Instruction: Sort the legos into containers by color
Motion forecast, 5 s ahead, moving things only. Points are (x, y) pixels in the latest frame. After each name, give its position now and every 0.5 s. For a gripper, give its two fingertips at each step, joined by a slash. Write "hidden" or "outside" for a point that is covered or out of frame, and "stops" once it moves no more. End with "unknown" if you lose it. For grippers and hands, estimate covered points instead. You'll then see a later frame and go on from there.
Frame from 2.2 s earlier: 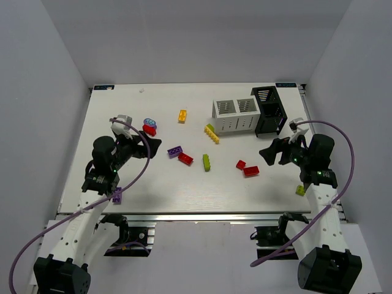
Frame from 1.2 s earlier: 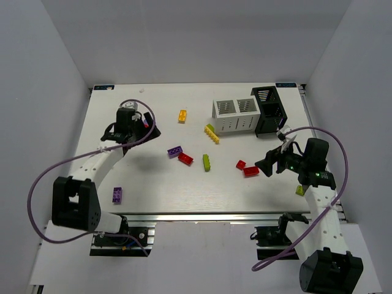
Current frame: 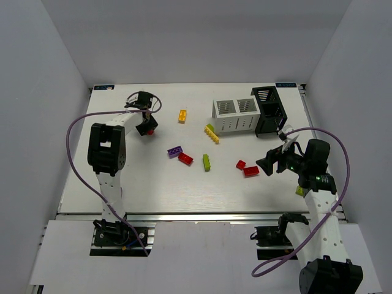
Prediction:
red rounded lego brick: (148, 130) (147, 133) (172, 124) (195, 134) (203, 140) (206, 142) (206, 131) (213, 109) hidden hidden hidden
purple oval lego with blue print: hidden (150, 127) (178, 122) (202, 134) (210, 141) (214, 144) (224, 139) (247, 130) (265, 125) (266, 126) (258, 111)
robot's left gripper: (145, 134)/(152, 129) (146, 135)/(150, 133) (170, 130)/(174, 129) (195, 144)/(199, 146) (202, 150)/(206, 152) (204, 150)/(209, 152) (195, 139)/(201, 141) (212, 110)/(217, 111) (224, 105)/(229, 105) (222, 104)/(234, 104) (210, 109)/(215, 109)
robot's right gripper: (256, 161)/(269, 151) (256, 160)/(269, 151) (245, 162)/(253, 153) (220, 141)/(226, 138) (210, 141)/(218, 142) (211, 141)/(215, 141) (217, 142)/(220, 142) (249, 123)/(254, 121) (265, 123)/(271, 123) (264, 125)/(270, 124) (259, 104)/(266, 102)

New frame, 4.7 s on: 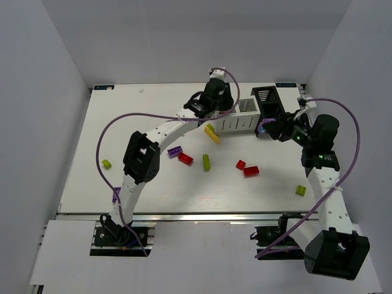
purple oval lego with blue print: (266, 126) (251, 96) (247, 102) (245, 110) hidden hidden hidden hidden hidden hidden hidden
purple rectangular lego brick: (175, 152) (175, 152) (175, 152) (175, 152) (175, 152) (175, 152) (175, 152) (176, 150) (177, 150) (181, 145) (207, 104)
robot's left gripper: (227, 101)/(233, 100) (177, 122)/(192, 122) (160, 152)/(178, 152) (158, 158)/(176, 154) (167, 151)/(184, 142) (177, 155)/(184, 138) (170, 159)/(173, 143) (170, 156)/(173, 142) (173, 159)/(176, 144) (175, 154)/(177, 147) (186, 119)/(191, 113)
robot's right gripper: (264, 124)/(269, 122) (248, 94)/(255, 93) (246, 100)/(253, 98) (245, 101)/(256, 99) (239, 144)/(247, 128) (242, 148)/(248, 133) (247, 147)/(252, 132) (251, 147)/(256, 132) (253, 147)/(258, 132) (255, 147)/(260, 133) (259, 139)/(259, 139)

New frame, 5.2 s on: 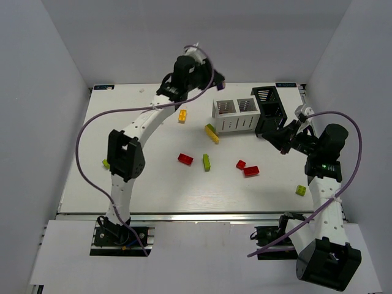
purple rectangular lego brick: (220, 84) (246, 91) (248, 98) (245, 108) (245, 108) (245, 108) (245, 108) (245, 108) (245, 108) hidden (245, 108)
red rectangular lego brick: (251, 171) (251, 171) (251, 171) (251, 171) (251, 171) (251, 171) (251, 171) (250, 171) (247, 151) (235, 110) (227, 95)
robot's left gripper: (218, 81)/(224, 79) (245, 86)/(251, 88) (247, 90)/(254, 92) (245, 88)/(254, 91) (187, 107)/(200, 107) (156, 153)/(175, 153) (149, 151)/(169, 151) (148, 151)/(168, 151) (149, 151)/(169, 151) (160, 168)/(177, 161) (164, 167)/(180, 158)
robot's right gripper: (263, 134)/(263, 134) (270, 128)/(270, 128) (273, 128)/(273, 128) (266, 135)/(273, 128) (250, 156)/(254, 143) (253, 172)/(252, 154) (253, 178)/(250, 162) (253, 178)/(251, 165) (253, 176)/(252, 170) (232, 113)/(237, 108) (224, 99)/(230, 96)

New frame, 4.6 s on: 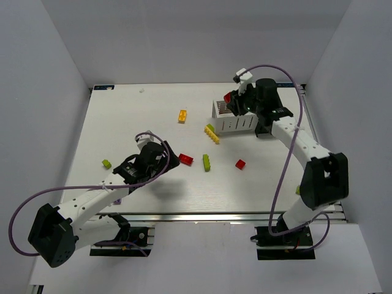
red rectangular lego brick: (230, 98) (226, 94) (227, 108) (225, 112) (225, 112) (225, 112) (225, 112) hidden hidden hidden hidden
red rectangular lego brick: (186, 159) (186, 159) (186, 159) (186, 159) (186, 159) (193, 147) (222, 98) (227, 103) (226, 111) stops
robot's left gripper: (162, 167)/(178, 159) (165, 167)/(181, 158) (166, 169)/(181, 158) (176, 163)/(190, 150) (181, 168)/(192, 156) (188, 157)/(193, 153) (226, 90)/(233, 90) (225, 100)/(233, 101) (227, 100)/(230, 100) (175, 123)/(192, 128) (151, 148)/(170, 153)
robot's right gripper: (227, 105)/(233, 102) (224, 100)/(230, 97) (220, 108)/(231, 103) (232, 133)/(237, 127) (238, 148)/(247, 135) (244, 144)/(250, 136) (257, 134)/(257, 134) (260, 134)/(260, 134) (252, 142)/(255, 140) (237, 169)/(245, 158) (239, 165)/(243, 161)

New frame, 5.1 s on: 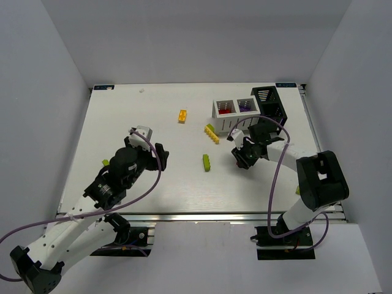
small red square lego brick: (241, 164) (230, 103) (225, 108) (227, 110) (227, 111) (227, 111) (227, 111) (227, 111) (227, 111) hidden hidden
long lime green lego piece: (206, 162) (206, 162) (206, 162) (206, 162) (206, 162) (206, 162) (206, 162) (205, 162) hidden (262, 98) (266, 96)
robot's left gripper: (149, 147)/(168, 152) (152, 148)/(171, 153) (153, 148)/(171, 154) (169, 152)/(181, 157) (189, 161)/(203, 163) (195, 159)/(213, 160) (198, 159)/(213, 160) (203, 159)/(208, 159) (242, 111)/(248, 114) (262, 97)/(266, 99) (267, 92)/(270, 95)
robot's right gripper: (239, 166)/(243, 161) (227, 106)/(232, 101) (223, 109)/(229, 106) (222, 106)/(230, 102) (258, 119)/(270, 116) (263, 140)/(277, 137) (265, 138)/(278, 136) (267, 137)/(280, 135) (282, 133)/(282, 133) (289, 133)/(289, 133) (289, 133)/(289, 133)

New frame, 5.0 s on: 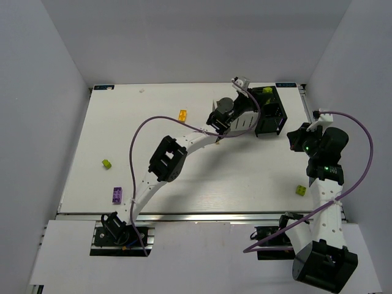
long lime green lego piece: (266, 96) (264, 104) (267, 106) (252, 98) (240, 117) (232, 132) (232, 130) (232, 132) (233, 133) (236, 132) (244, 123)
robot's left gripper: (267, 92)/(271, 94) (265, 101)/(268, 102) (269, 101)/(272, 103) (255, 92)/(258, 95) (233, 126)/(234, 127) (235, 128)/(236, 129) (236, 128)/(236, 129) (236, 128)/(236, 129) (237, 127)/(238, 128) (237, 122)/(238, 124) (211, 106)/(215, 106)
robot's right gripper: (289, 133)/(289, 133) (289, 133)/(289, 133) (284, 133)/(287, 133) (261, 144)/(263, 141) (239, 151)/(239, 139) (229, 144)/(230, 139) (229, 137)/(228, 133) (229, 136)/(228, 133) (230, 135)/(229, 133) (232, 134)/(232, 133) (246, 111)/(249, 109)

